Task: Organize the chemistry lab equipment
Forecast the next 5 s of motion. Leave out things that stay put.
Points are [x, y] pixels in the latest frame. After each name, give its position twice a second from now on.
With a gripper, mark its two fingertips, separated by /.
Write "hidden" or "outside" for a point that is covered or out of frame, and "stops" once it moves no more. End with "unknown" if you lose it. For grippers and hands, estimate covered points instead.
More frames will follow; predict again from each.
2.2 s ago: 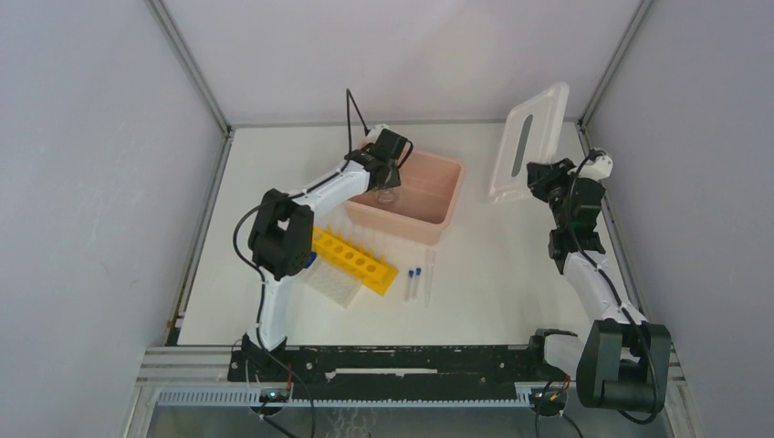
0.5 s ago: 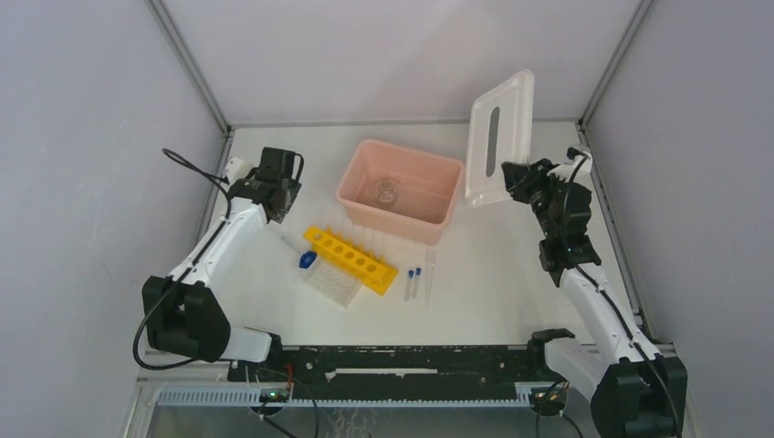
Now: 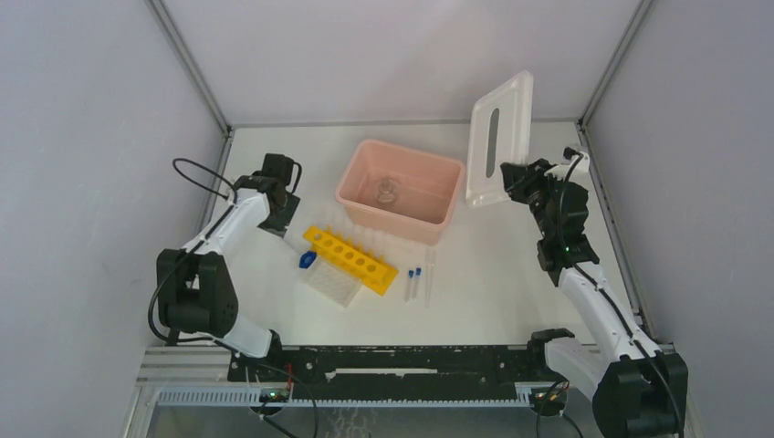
white bin lid: [498, 140] [496, 143] [496, 143] [496, 144] [497, 143] [499, 142] [504, 139] [536, 131] [544, 132] stops
graduated cylinder with blue base: [294, 247] [294, 247] [294, 247] [295, 246] [289, 248] [277, 218] [287, 173] [350, 145] [380, 144] hidden hidden
robot's left gripper: [282, 230]/[290, 213] [285, 251]/[293, 234] [288, 255]/[297, 242] [293, 250]/[294, 248] [286, 252]/[288, 249] [264, 224]/[266, 220] [283, 159]/[286, 156] [358, 134]/[362, 132] [390, 135]/[394, 136] [405, 159]/[409, 162] [405, 175]/[407, 179]
robot's right gripper: [504, 164]/[508, 166] [501, 166]/[505, 167] [501, 166]/[505, 167] [502, 168]/[505, 169] [502, 167]/[506, 168] [502, 166]/[506, 168] [508, 163]/[512, 164] [538, 158]/[542, 160] [547, 158]/[551, 161] stops

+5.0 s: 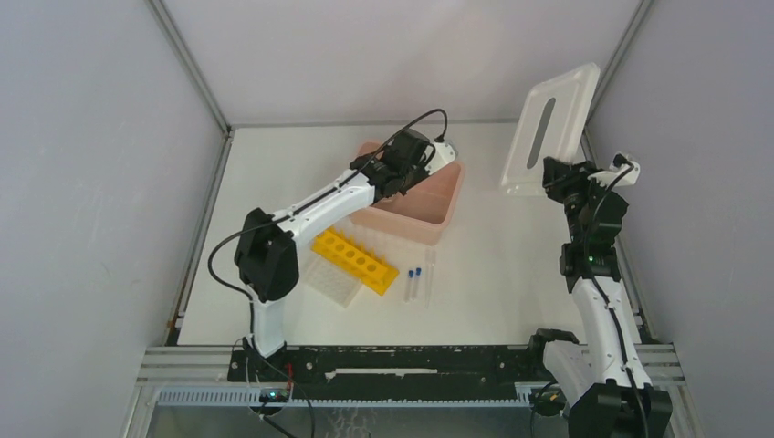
white bin lid: [548, 131] [540, 134] [536, 135] [534, 136] [532, 133] [522, 120] [491, 110] [450, 123] [432, 137] [422, 148] [413, 160]
robot's left gripper: [405, 172]/[407, 176] [404, 193]/[405, 196] [407, 202]/[408, 206] [406, 200]/[410, 212] [404, 180]/[411, 193] [376, 133]/[394, 141] [339, 148]/[360, 148] [342, 140]/[362, 141] [344, 132]/[357, 131] [346, 127]/[355, 126] [357, 140]/[360, 139]
robot's right gripper: [549, 158]/[553, 160] [541, 159]/[544, 161] [537, 160]/[540, 162] [535, 159]/[538, 161] [534, 160]/[538, 162] [529, 153]/[533, 155] [509, 135]/[513, 135] [479, 147]/[481, 147] [465, 153]/[465, 154] [454, 169]/[454, 170] [451, 169]/[451, 171]

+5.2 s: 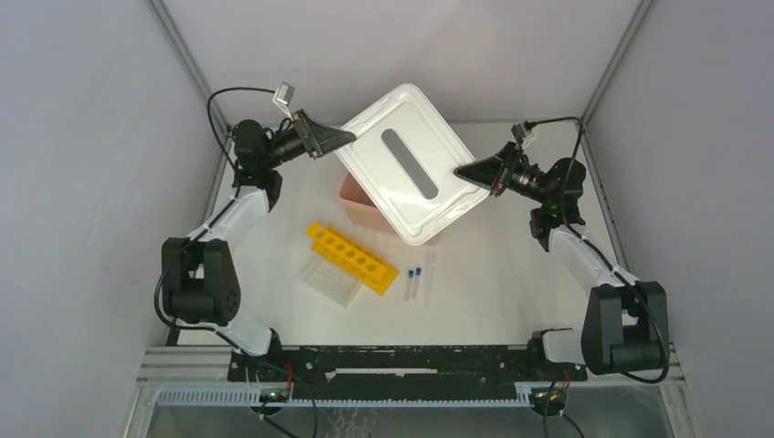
robot's left gripper: [355, 137]/[356, 137] [359, 135]/[359, 134] [350, 138]/[351, 136] [345, 141]/[347, 138] [347, 143]/[348, 140] [352, 145]/[352, 142] [354, 147]/[355, 144] [359, 159]/[359, 156] [354, 156]/[354, 154] stops
robot's right gripper: [454, 170]/[453, 172] [461, 167]/[460, 169] [482, 153]/[481, 159] [487, 152]/[487, 159] [484, 159]/[484, 166] [481, 167]/[482, 174] [471, 173]/[474, 181] [461, 182]/[467, 191] [457, 184]/[463, 193] [450, 183]/[457, 192] [444, 184]/[453, 192]

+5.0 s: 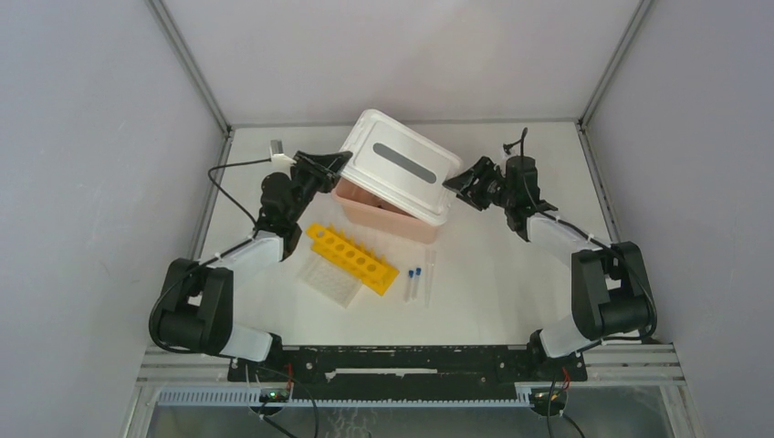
white bin lid: [402, 166] [399, 169] [397, 173] [395, 176] [394, 176] [393, 177] [393, 178] [393, 176] [394, 166] [395, 153] [398, 137]
pink plastic bin: [397, 190] [395, 190] [395, 190] [394, 190] [393, 189] [393, 189] [393, 189] [393, 188] [394, 179] [395, 167] [398, 152]
robot's left gripper: [349, 155]/[350, 153] [346, 163]/[346, 160] [338, 170]/[337, 164] [323, 173]/[323, 166] [326, 161]/[329, 153] [342, 165]/[349, 158] [344, 163]/[353, 158] [344, 161]/[353, 155] [331, 171]/[341, 165] [335, 160]/[344, 154] [341, 140]/[349, 134]
robot's right gripper: [444, 184]/[453, 192] [443, 187]/[453, 194] [441, 186]/[451, 193] [440, 186]/[450, 193] [438, 185]/[448, 192] [438, 184]/[449, 191] [438, 184]/[449, 191] [442, 183]/[450, 188] [445, 165]/[452, 170] [442, 147]/[449, 151] [442, 131]/[449, 135]

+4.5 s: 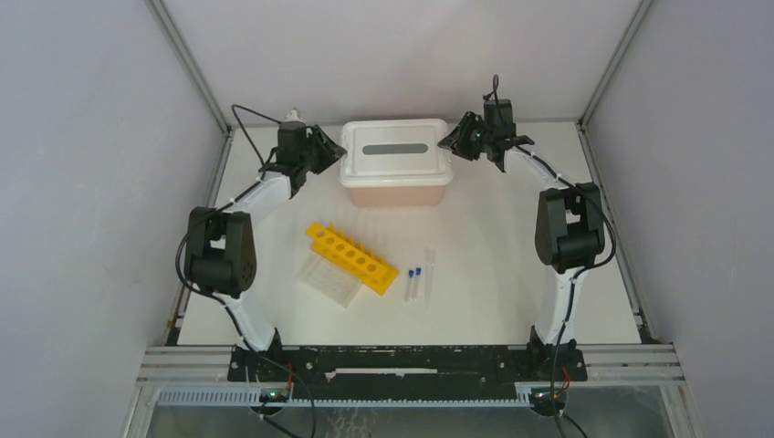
white bin lid: [395, 151] [398, 136] stops
pink plastic bin: [395, 166] [398, 150] stops
robot's left gripper: [336, 158]/[345, 152] [341, 139]/[350, 132] [341, 136]/[350, 129] [320, 125]/[339, 109] [301, 183]/[315, 171] [304, 209]/[309, 205] [304, 214]/[307, 212] [308, 214]/[310, 212] [311, 212]/[313, 210] [318, 212]/[319, 210] [324, 207]/[325, 206]
robot's right gripper: [442, 145]/[449, 149] [442, 130]/[449, 134] [442, 125]/[450, 131] [458, 122]/[468, 128] [446, 161]/[454, 163] [410, 250]/[410, 250] [377, 279]/[377, 279] [369, 290]/[369, 290] [368, 284]/[368, 284] [370, 279]/[370, 279] [375, 268]/[375, 268]

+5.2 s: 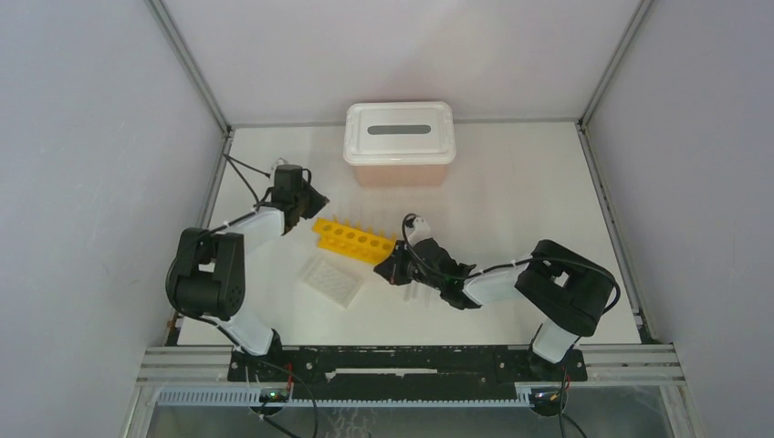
robot's left gripper: [325, 202]/[327, 200] [327, 196]/[328, 194] [294, 177]/[307, 163] [317, 183]/[333, 171] [330, 187]/[347, 177] [330, 187]/[347, 179] [329, 189]/[346, 180] [327, 187]/[344, 178] [326, 192]/[343, 183] [334, 198]/[353, 190] [373, 205]/[389, 201]
robot's right gripper: [376, 266]/[376, 266] [375, 265]/[375, 265] [385, 266]/[392, 264] [436, 260]/[449, 259] [438, 273]/[450, 272] [429, 269]/[441, 268] [431, 271]/[442, 270] [429, 269]/[439, 268] [433, 268]/[433, 268] [437, 263]/[437, 263] [425, 258]/[425, 258]

